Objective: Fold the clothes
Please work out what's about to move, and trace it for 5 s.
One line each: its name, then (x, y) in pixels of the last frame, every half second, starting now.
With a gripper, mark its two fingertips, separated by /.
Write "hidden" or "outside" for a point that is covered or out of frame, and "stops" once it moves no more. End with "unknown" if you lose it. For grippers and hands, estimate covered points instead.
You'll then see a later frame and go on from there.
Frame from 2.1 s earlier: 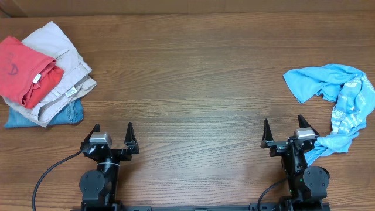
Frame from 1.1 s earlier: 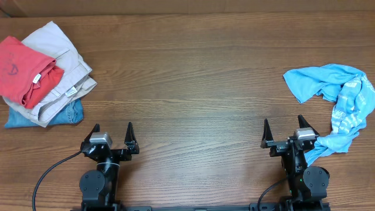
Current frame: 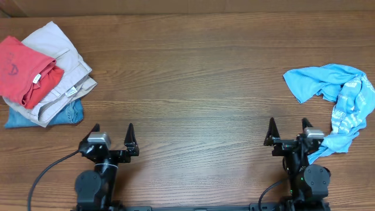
light blue printed T-shirt: (339, 105) (339, 105) (339, 105) (339, 105) (338, 105) (313, 105) (274, 110) (271, 110) (265, 110) stops
robot's left gripper: (98, 124)/(129, 123) (95, 116)/(128, 113) (101, 114)/(132, 111) (102, 109)/(132, 106) (102, 109)/(132, 106) (102, 109)/(132, 106) (103, 109)/(133, 106) (129, 98)/(157, 101) (148, 101)/(174, 106) (151, 106)/(176, 112) (150, 103)/(176, 109)
robot's right gripper: (273, 119)/(304, 119) (282, 101)/(316, 104) (279, 76)/(308, 83) (297, 88)/(320, 100) (300, 90)/(300, 90) (240, 58)/(240, 58) (193, 83)/(193, 83) (182, 86)/(185, 83) (217, 74)/(224, 72) (300, 88)/(308, 94) (320, 136)/(324, 144)

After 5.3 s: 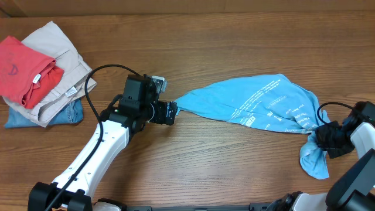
light blue printed T-shirt: (267, 110) (271, 103) (273, 71) (272, 75) (271, 80) (253, 87) (240, 84) (233, 85) stops
robot's left gripper: (150, 103)/(176, 109) (151, 94)/(177, 100) (148, 93)/(175, 99) (148, 93)/(175, 99) (148, 92)/(175, 98) (148, 93)/(175, 99) (148, 93)/(175, 99) (149, 96)/(176, 102) (163, 107)/(188, 112) (170, 98)/(186, 102) (170, 99)/(191, 106)
robot's right gripper: (318, 142)/(318, 142) (355, 74)/(355, 74) (360, 13)/(360, 13) outside (347, 11)/(347, 11) (225, 61)/(225, 61) (179, 58)/(182, 56) (194, 58)/(219, 53) (255, 48)/(284, 53) (266, 51)/(294, 57) (266, 52)/(294, 58)

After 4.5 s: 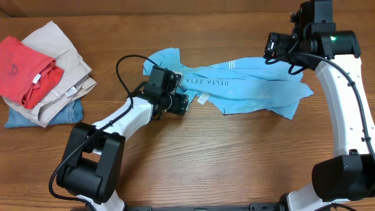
light blue printed T-shirt: (231, 85) (231, 85) (227, 85) (219, 83) (213, 82) (213, 82) (210, 88) (187, 89) stops
robot's left gripper: (170, 98)/(186, 102) (170, 99)/(191, 106) (163, 103)/(163, 103) (118, 83)/(145, 81) (179, 91)/(203, 98) (187, 102)/(194, 105) (161, 110)/(161, 110) (109, 94)/(132, 92) (136, 120)/(157, 117) (144, 119)/(160, 114) (149, 120)/(156, 118)
robot's right gripper: (266, 51)/(294, 57) (266, 52)/(294, 58) (266, 55)/(294, 61) (266, 59)/(294, 65) stops

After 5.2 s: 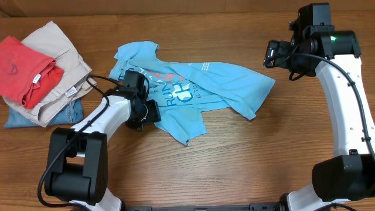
light blue printed T-shirt: (185, 88) (185, 88) (185, 88) (185, 88) (185, 88) (185, 89) (177, 94) (169, 98) (166, 100) (167, 99) (174, 96)
robot's left gripper: (147, 123)/(159, 119) (144, 127)/(154, 122) (142, 120)/(155, 114) (144, 121)/(155, 115) (148, 123)/(157, 118) (150, 123)/(150, 122) (111, 126)/(111, 125) stops
robot's right gripper: (266, 60)/(295, 66) (266, 60)/(295, 66) (266, 60)/(295, 66) (266, 60)/(295, 66) (266, 59)/(295, 66) (266, 65)/(295, 71) (248, 97)/(273, 105) (232, 120)/(241, 122) (231, 123)/(242, 125) (233, 130)/(234, 130) (276, 47)/(278, 48)

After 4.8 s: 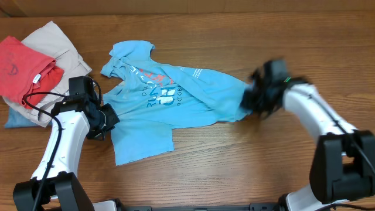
light blue printed T-shirt: (168, 99) (183, 91) (184, 91) (188, 87) (191, 85) (190, 85) (189, 86) (190, 88) (192, 89) stops
robot's right gripper: (240, 107)/(240, 107) (308, 50)/(320, 58) (246, 110)/(256, 114) (238, 120)/(238, 120) (284, 74)/(288, 75) (267, 99)/(276, 101) (257, 108)/(271, 110) (263, 120)/(263, 120) (287, 74)/(302, 80) (284, 92)/(301, 100) (282, 92)/(299, 95)

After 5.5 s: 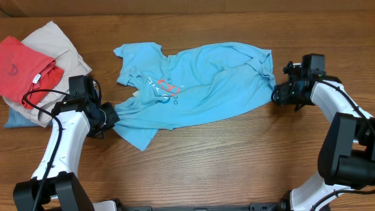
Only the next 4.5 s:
robot's right gripper: (275, 98)/(293, 96) (274, 97)/(292, 94) (277, 96)/(290, 93) (277, 95)/(292, 92) (280, 92)/(295, 89) (275, 93)/(287, 91) (277, 94)/(289, 91) (284, 91)/(288, 91) (286, 91)/(286, 91) (291, 85)/(292, 85)

